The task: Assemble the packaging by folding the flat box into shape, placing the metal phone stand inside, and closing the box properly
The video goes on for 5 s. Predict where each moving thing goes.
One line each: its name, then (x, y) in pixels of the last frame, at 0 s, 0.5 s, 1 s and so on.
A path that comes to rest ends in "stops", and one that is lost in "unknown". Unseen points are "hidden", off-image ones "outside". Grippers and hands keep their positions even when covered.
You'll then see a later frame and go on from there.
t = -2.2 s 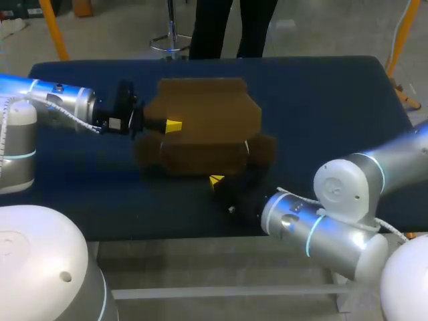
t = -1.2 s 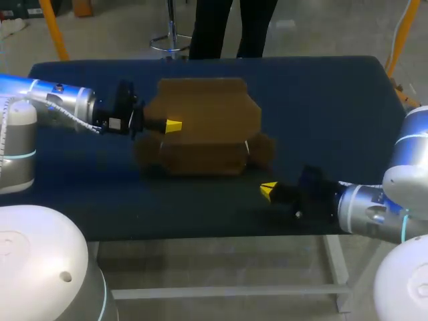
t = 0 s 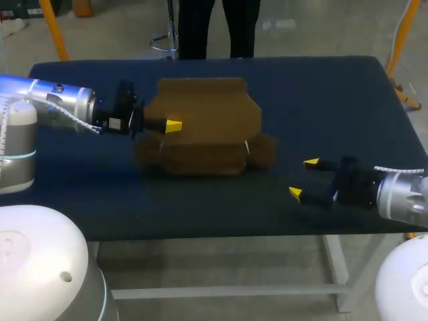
robot's right gripper: (303, 177) (288, 162) (274, 152) (268, 151) (266, 153) (264, 156) (258, 160) (252, 165) (247, 167) (243, 165) (250, 170)

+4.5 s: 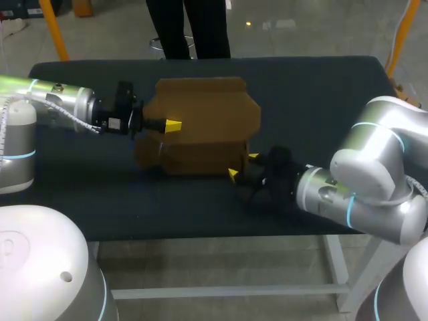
robot's right gripper: (243, 165) (250, 170) (250, 178) (238, 178) (237, 180) (255, 187) (270, 180) (269, 170) (256, 165) (249, 162) (246, 158)

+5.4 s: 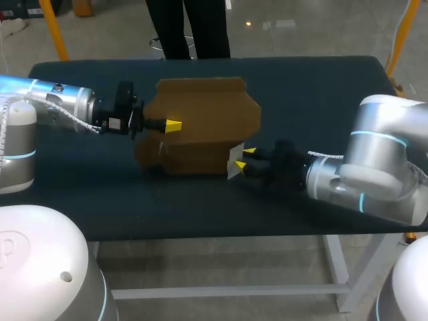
robot's right gripper: (244, 158) (242, 157) (239, 156) (238, 153) (237, 150) (234, 148) (236, 146) (240, 150) stops

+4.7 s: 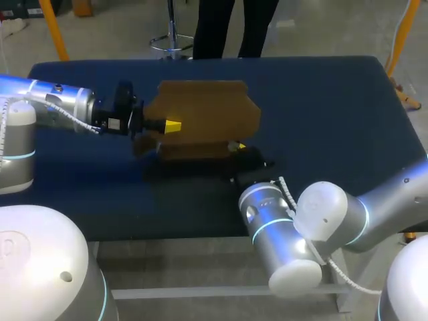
brown cardboard box: (199, 121) (199, 121) (199, 120) (201, 119) (201, 119) (200, 123) (200, 127) (202, 128) (205, 126) (205, 128) (205, 135)
robot's left gripper: (175, 124) (175, 124) (175, 124) (176, 125) (176, 125) (174, 115) (174, 105) (174, 111) (178, 106) (178, 109) (178, 118)
robot's right gripper: (240, 148) (238, 149) (238, 150) (240, 158) (254, 168) (268, 175) (278, 179) (284, 184) (284, 183) (282, 181) (280, 182)

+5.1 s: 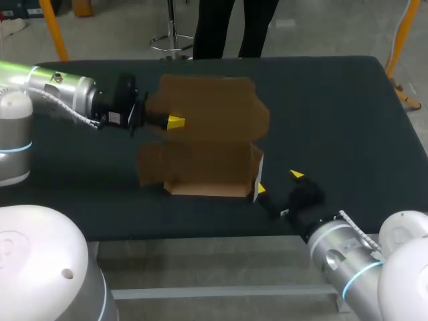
brown cardboard box: (205, 136) (205, 147) (205, 156) (205, 161) (205, 161) (205, 156) (205, 152) stops
robot's left gripper: (179, 119) (179, 131) (178, 138) (180, 146) (179, 151) (179, 147) (179, 145) stops

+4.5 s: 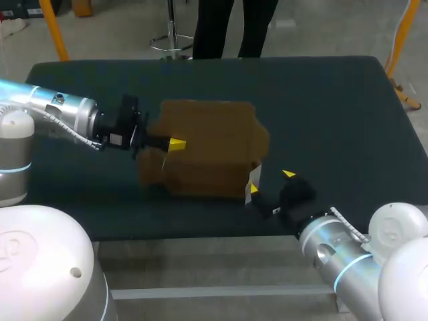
robot's right gripper: (272, 182) (271, 182) (278, 187) (287, 182) (283, 176) (272, 179) (264, 183) (259, 184) (257, 182) (254, 183) (252, 180)

